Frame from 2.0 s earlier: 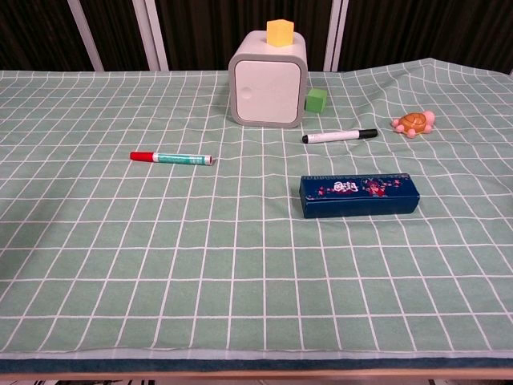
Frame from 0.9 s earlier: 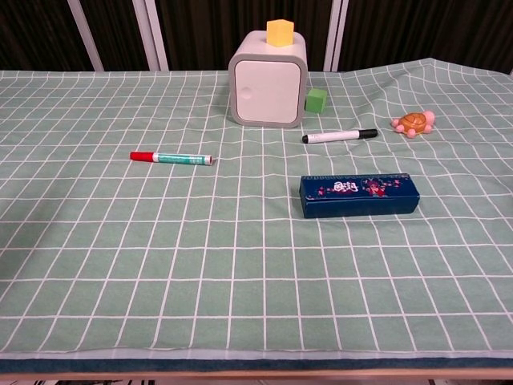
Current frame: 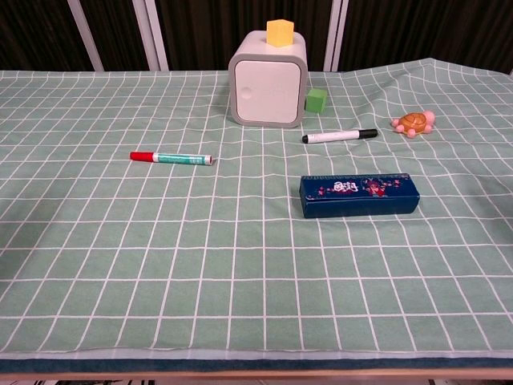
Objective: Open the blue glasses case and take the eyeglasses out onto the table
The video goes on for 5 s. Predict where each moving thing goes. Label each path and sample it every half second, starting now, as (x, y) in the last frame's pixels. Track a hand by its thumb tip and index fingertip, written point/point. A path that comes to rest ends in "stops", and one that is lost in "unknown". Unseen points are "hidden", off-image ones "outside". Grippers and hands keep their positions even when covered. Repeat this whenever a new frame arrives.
five-fingered robot hand: outside (475, 166)/(420, 118) (380, 201)/(338, 156) (351, 210)/(317, 164) (335, 211)/(303, 167) (321, 209)/(294, 164) (314, 203)/(291, 165) (309, 204)/(289, 168) (312, 203)/(291, 168) (313, 198)/(292, 168) (315, 192)/(294, 168)

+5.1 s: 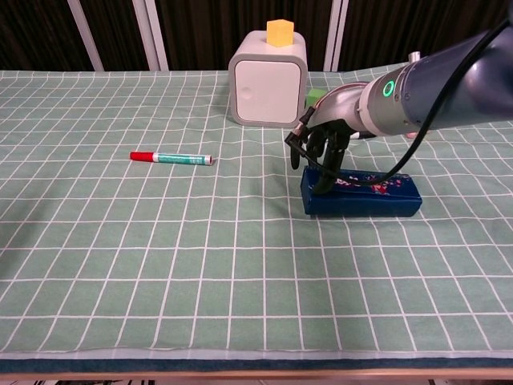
five-fingered robot hand: (316, 191)/(295, 168) (318, 194)/(300, 173) (316, 197)/(302, 178) (315, 196)/(302, 180) (316, 194)/(302, 172) (317, 191)/(303, 162) (321, 183)/(309, 153) (337, 168)/(321, 137) (358, 151)/(335, 111) (414, 171)/(381, 110) (441, 205)/(416, 136)

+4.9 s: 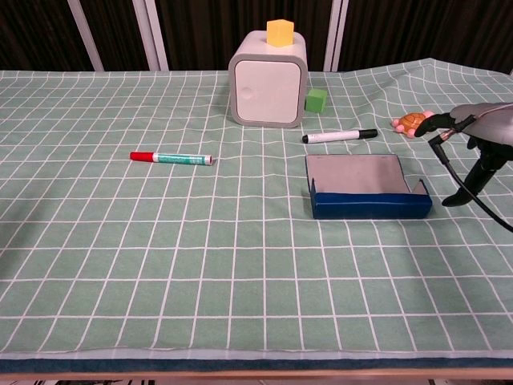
blue glasses case: (365, 188) (365, 188) (364, 188) (359, 185) (350, 181) (334, 179) (317, 179) (303, 180) (292, 184) (278, 189) (265, 197)
thin-framed eyeglasses: hidden hidden hidden hidden (362, 189) (351, 184) (338, 179) (326, 176) (313, 175) (296, 177) (282, 181)
five-fingered robot hand: (444, 204)/(416, 135) (430, 209)/(414, 142) (422, 209)/(410, 141) (416, 200)/(411, 134) (409, 185)/(409, 124) (393, 170)/(396, 115) (373, 164)/(385, 117) (349, 155)/(365, 113) (329, 155)/(338, 111) (306, 156)/(313, 112) (289, 159)/(296, 117)

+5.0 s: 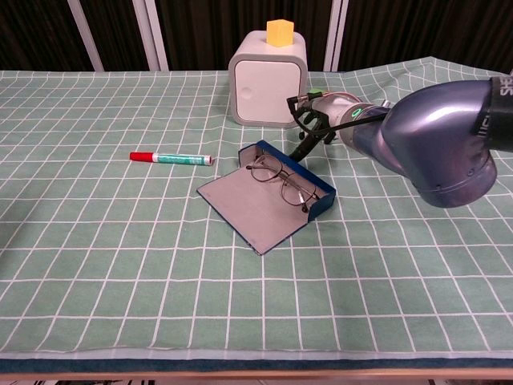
blue glasses case: (265, 197) (255, 206) (247, 214) (242, 222) stops
thin-framed eyeglasses: (282, 181) (268, 187) (258, 192) (250, 199) stops
five-fingered robot hand: (289, 159)/(296, 117) (269, 161)/(276, 118) (256, 167)/(263, 122) (244, 171)/(248, 127) (253, 167)/(258, 120) (281, 163)/(282, 116) (305, 175)/(291, 134) (297, 181)/(293, 147) (272, 192)/(273, 163) (255, 197)/(257, 169) (246, 192)/(248, 173)

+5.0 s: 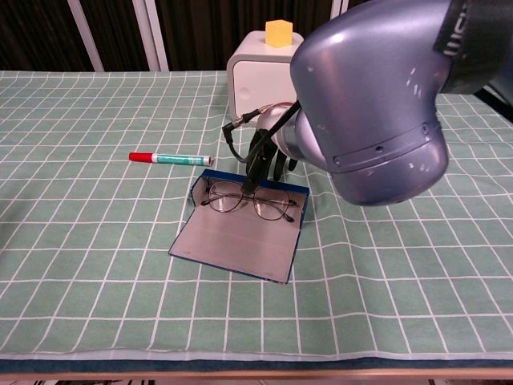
blue glasses case: (241, 225) (240, 229) (238, 229) (236, 230) (236, 229) (242, 214) (261, 184) (290, 159) (325, 125) (402, 118) (426, 156)
thin-framed eyeglasses: (248, 201) (246, 203) (244, 204) (244, 205) (246, 204) (251, 188) (264, 178) (279, 234) stops
five-fingered robot hand: (246, 192)/(248, 173) (239, 189)/(242, 174) (237, 189)/(240, 175) (238, 190)/(240, 175) (240, 188)/(243, 173) (243, 169)/(243, 155) (256, 141)/(251, 126) (278, 120)/(274, 104) (316, 85)/(313, 69) (395, 79)/(390, 64) (421, 115)/(412, 98)

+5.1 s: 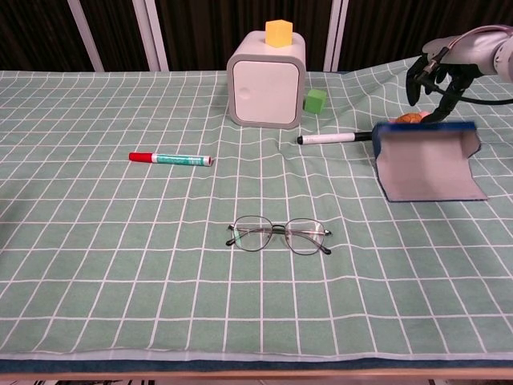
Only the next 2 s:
five-fingered robot hand: (422, 121)/(413, 103) (431, 113)/(406, 72) outside outside outside

